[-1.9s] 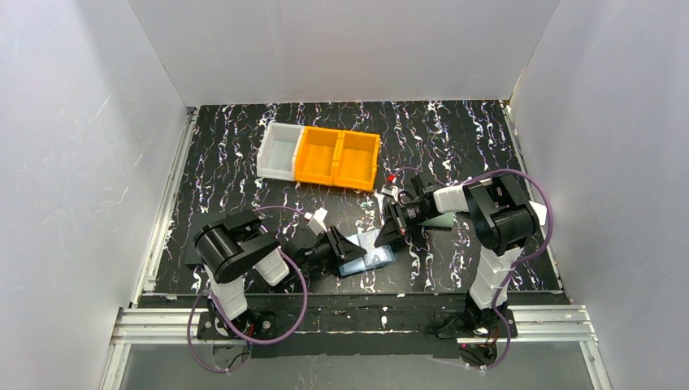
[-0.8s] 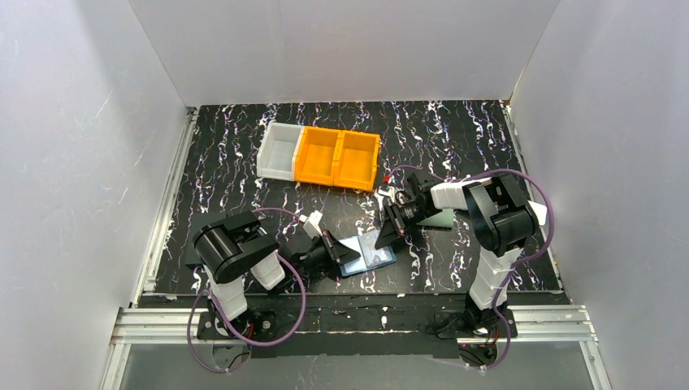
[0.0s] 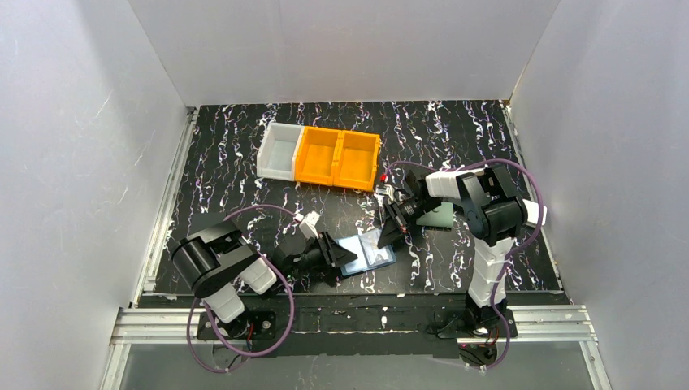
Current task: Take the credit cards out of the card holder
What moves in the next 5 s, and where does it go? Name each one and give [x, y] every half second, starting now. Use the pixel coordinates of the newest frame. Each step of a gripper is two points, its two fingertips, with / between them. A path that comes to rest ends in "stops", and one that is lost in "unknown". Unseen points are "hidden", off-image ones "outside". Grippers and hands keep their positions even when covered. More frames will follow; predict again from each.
left gripper: [357, 256]/[355, 260] [362, 252]/[360, 255] [364, 249]/[362, 253] [364, 249]/[361, 252] [358, 254]/[356, 258] [353, 259]/[351, 263] [364, 249]/[363, 252] [372, 244]/[370, 247] [369, 243]/[366, 246] [365, 242]/[362, 246] [358, 244]/[355, 247]
right gripper: [377, 246]/[380, 249] [378, 247]/[381, 249] [372, 257]/[376, 260] [369, 262]/[373, 265] [366, 262]/[371, 265] [364, 262]/[368, 265] [373, 240]/[377, 243] stops

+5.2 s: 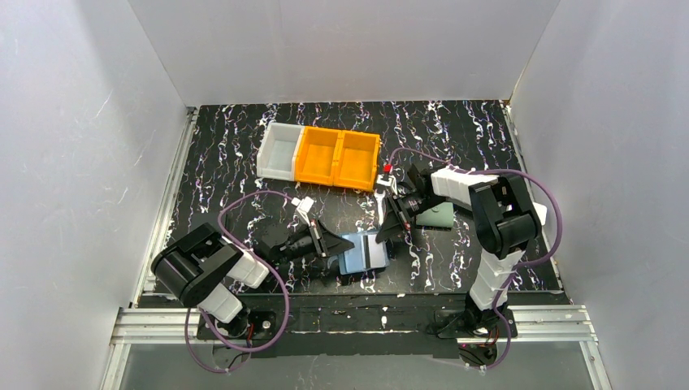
blue card holder: [362, 253] [353, 257] [344, 259] [339, 257] stops
silver credit card with black stripe: [375, 251] [378, 249] [382, 247] [384, 230] [380, 212] [378, 199] [383, 186] [384, 192] [384, 198] [379, 199] [374, 198]
left gripper: [354, 245]/[352, 248] [341, 248]/[339, 252] [326, 252]/[323, 256] [328, 247]/[324, 252] [348, 226]/[342, 234] [355, 201]/[352, 222] [359, 179]/[363, 212] [366, 181]/[369, 208] [372, 185]/[373, 203] [375, 193]/[374, 196] [371, 192]/[370, 195]
right gripper: [376, 239]/[379, 242] [381, 238]/[383, 240] [385, 236]/[387, 238] [387, 221]/[389, 224] [384, 205]/[387, 208] [383, 194]/[385, 197] [388, 186]/[388, 189] [390, 197]/[391, 200] [391, 205]/[392, 208] [385, 206]/[386, 209] [384, 205]/[391, 217]

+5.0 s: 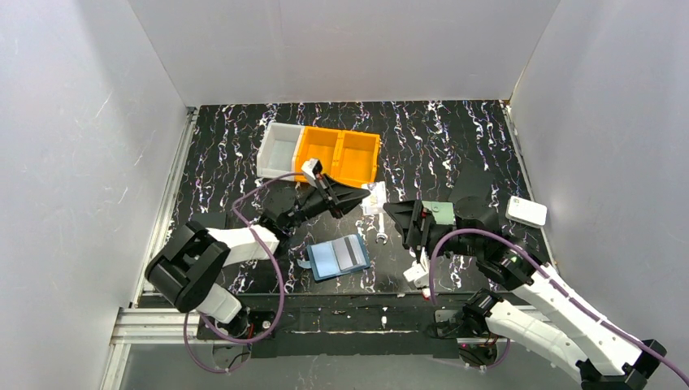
silver credit card with black stripe: [374, 198] [321, 202] hidden hidden hidden hidden hidden hidden hidden hidden hidden
left gripper: [370, 192]/[369, 195] [325, 195]/[322, 198] [305, 173]/[302, 175] [287, 150]/[284, 152] [282, 147]/[279, 148] [281, 148]/[278, 150] [283, 146]/[279, 147] stops
right gripper: [383, 205]/[391, 218] [395, 199]/[404, 254] [396, 203]/[402, 246] [397, 209]/[400, 236] stops

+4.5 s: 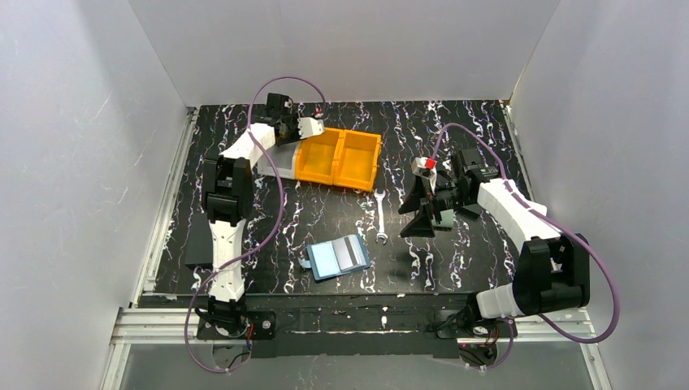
left gripper: [284, 143]/[281, 144] [285, 142]/[281, 143] [285, 141]/[281, 142] [287, 139]/[282, 141] [287, 138]/[281, 140] [288, 137]/[280, 140] [288, 136]/[280, 140] [288, 136]/[280, 140] [289, 133]/[280, 138] [291, 129]/[285, 137] [298, 129]/[298, 143]

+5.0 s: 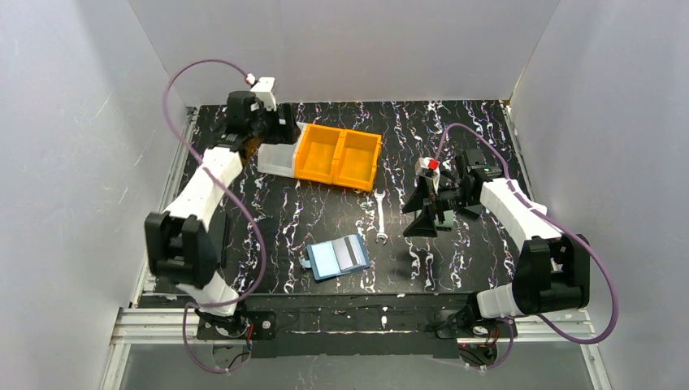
left gripper: [297, 126]/[297, 140] [307, 163]/[310, 175] [318, 199]/[323, 211] [328, 236]/[336, 246] [333, 242]/[341, 252] [337, 242]/[345, 253] [339, 244]/[347, 254] [345, 246]/[351, 257] [350, 249]/[351, 260] [347, 252]/[345, 260] [347, 253]/[344, 260]

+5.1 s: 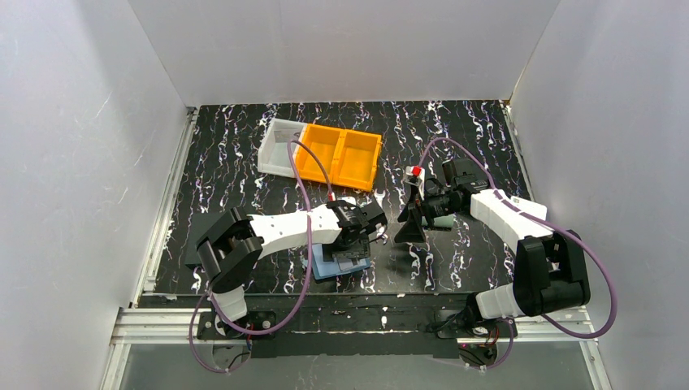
left gripper: [348, 253]/[344, 260] [344, 255]/[341, 262] [340, 257]/[337, 264] [335, 260]/[331, 266] [326, 265]/[323, 269] [329, 265]/[326, 269] stops
right gripper: [396, 220]/[394, 240] [396, 220]/[394, 240] [396, 220]/[394, 240] [389, 226]/[388, 244] [364, 249]/[366, 255] [352, 256]/[356, 261] [349, 256]/[352, 261] [350, 255]/[353, 259] stops

